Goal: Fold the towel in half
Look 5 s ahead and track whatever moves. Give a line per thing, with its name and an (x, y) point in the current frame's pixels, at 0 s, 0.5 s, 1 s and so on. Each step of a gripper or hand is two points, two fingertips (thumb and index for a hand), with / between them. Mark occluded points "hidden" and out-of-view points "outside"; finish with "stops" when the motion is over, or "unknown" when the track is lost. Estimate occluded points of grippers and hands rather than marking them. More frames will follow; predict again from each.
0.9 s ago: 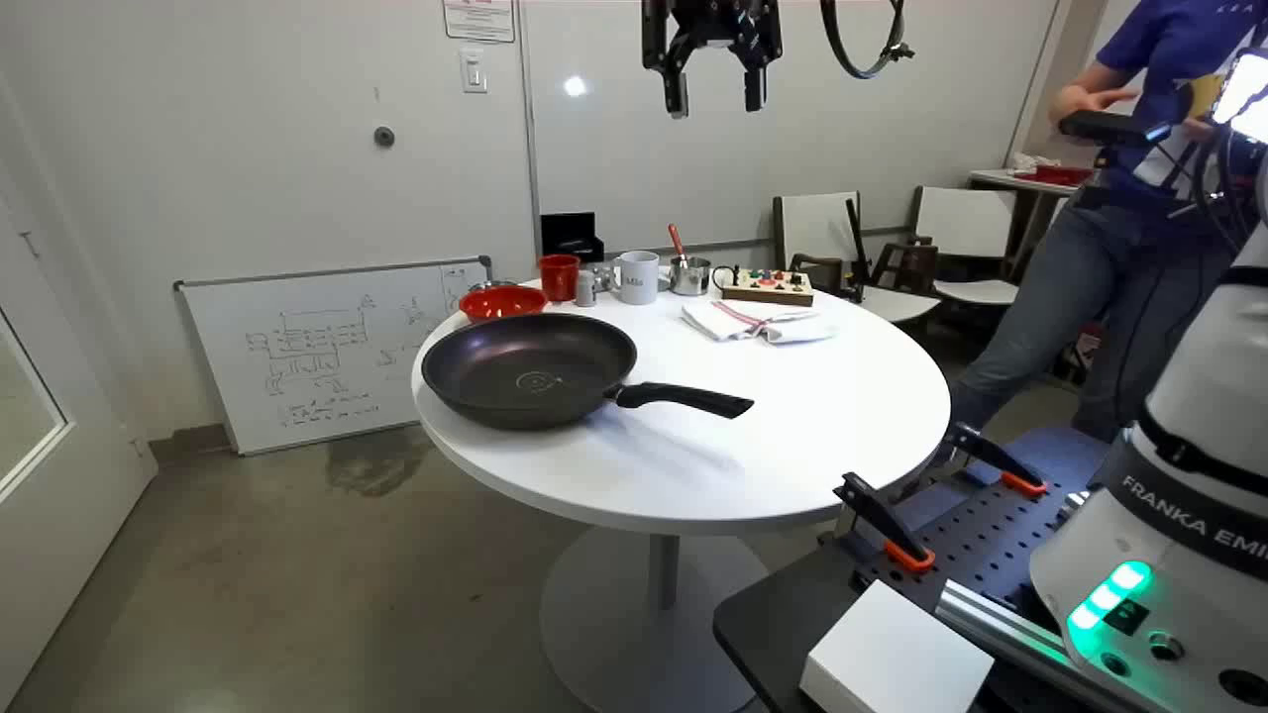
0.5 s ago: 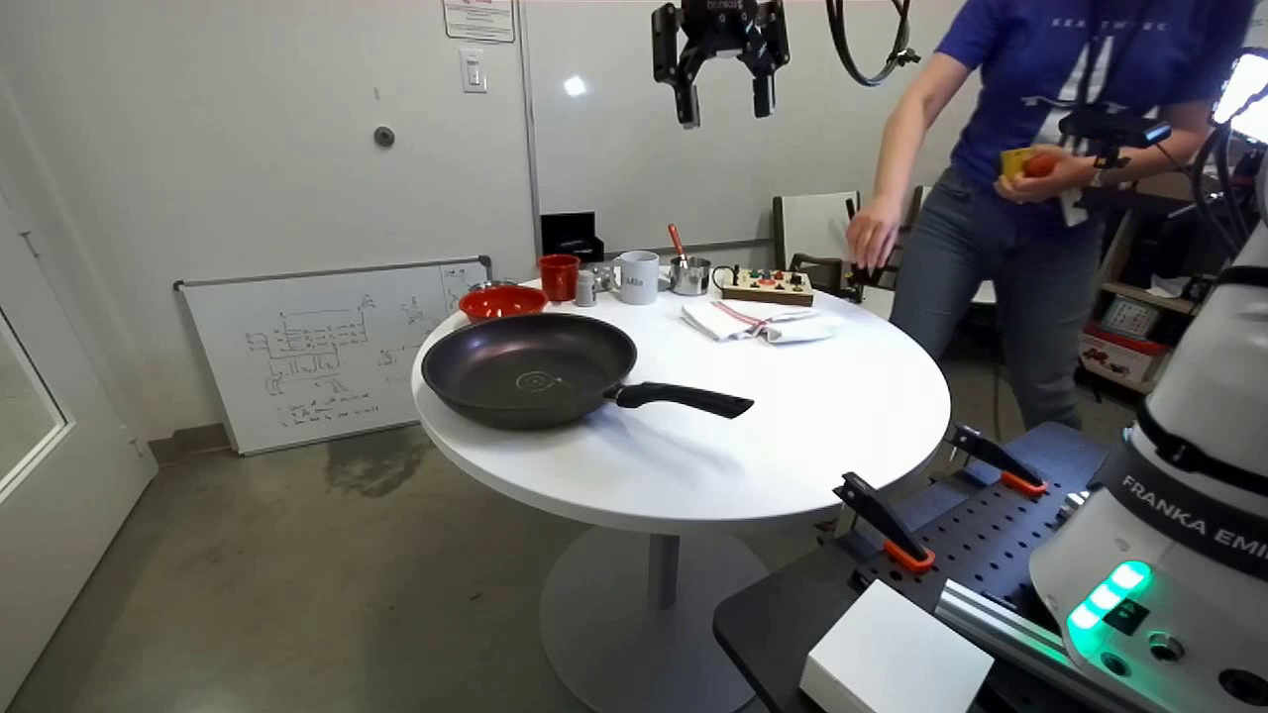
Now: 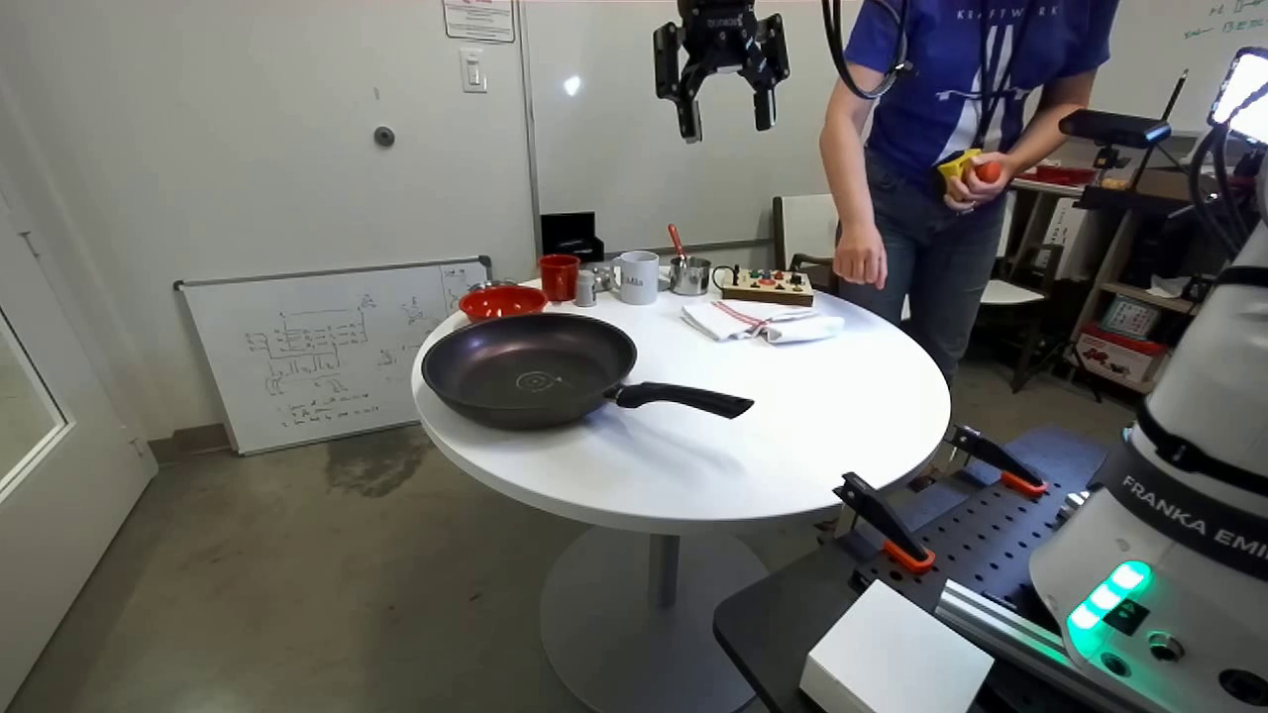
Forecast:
human hand on the left: (882, 285)/(868, 283) (778, 179)/(782, 198) (833, 206)/(827, 214) (921, 170)/(909, 209) (954, 185)/(946, 222) (956, 235)/(951, 247) (969, 234)/(962, 242) (999, 240)/(991, 247) (1046, 258)/(1038, 264) (1071, 261)/(1062, 267) (1070, 261)/(1060, 267)
human hand on the right: (975, 160)/(963, 174) (975, 159)/(959, 184) (962, 171)/(953, 187) (965, 156)/(956, 170) (1026, 150)/(1015, 167) (1098, 148)/(1087, 165) (1117, 103)/(1112, 116) (1163, 74)/(1156, 85) outside outside outside
gripper: (762, 130)/(696, 144) (762, 130)/(696, 144) (762, 130)/(696, 144) (762, 130)/(696, 144) (756, 125)/(690, 139) (771, 163)/(712, 184) (872, 259)/(815, 279) (925, 292)/(868, 301) (864, 270)/(815, 268) (797, 241)/(754, 238) (819, 251)/(780, 249)

